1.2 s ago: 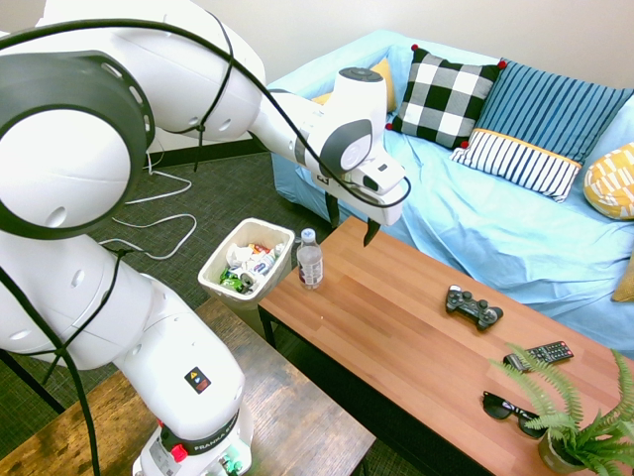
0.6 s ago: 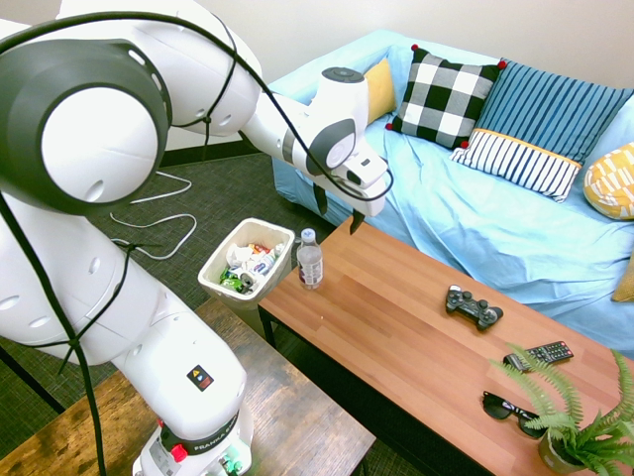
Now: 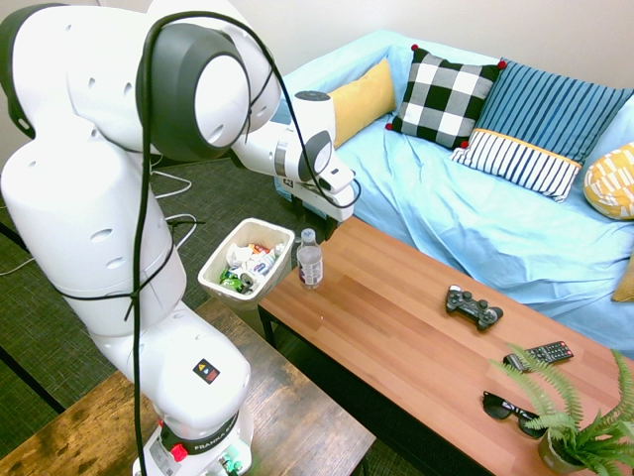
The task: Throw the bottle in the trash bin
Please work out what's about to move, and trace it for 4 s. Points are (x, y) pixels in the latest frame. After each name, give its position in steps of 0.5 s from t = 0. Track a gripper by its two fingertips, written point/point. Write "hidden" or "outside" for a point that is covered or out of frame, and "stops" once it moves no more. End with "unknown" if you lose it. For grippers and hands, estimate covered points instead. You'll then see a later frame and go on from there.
clear plastic bottle: (310, 261) (310, 261) (310, 261) (311, 262) (308, 244) (279, 232) (252, 223) (254, 231) (252, 244)
gripper: (329, 236)/(305, 221) (322, 245)/(299, 231) (321, 247)/(299, 233) (317, 246)/(303, 237) (309, 229)/(301, 225) (264, 191)/(256, 189) (245, 204)/(237, 203) (246, 211)/(239, 210) (252, 209)/(240, 208)

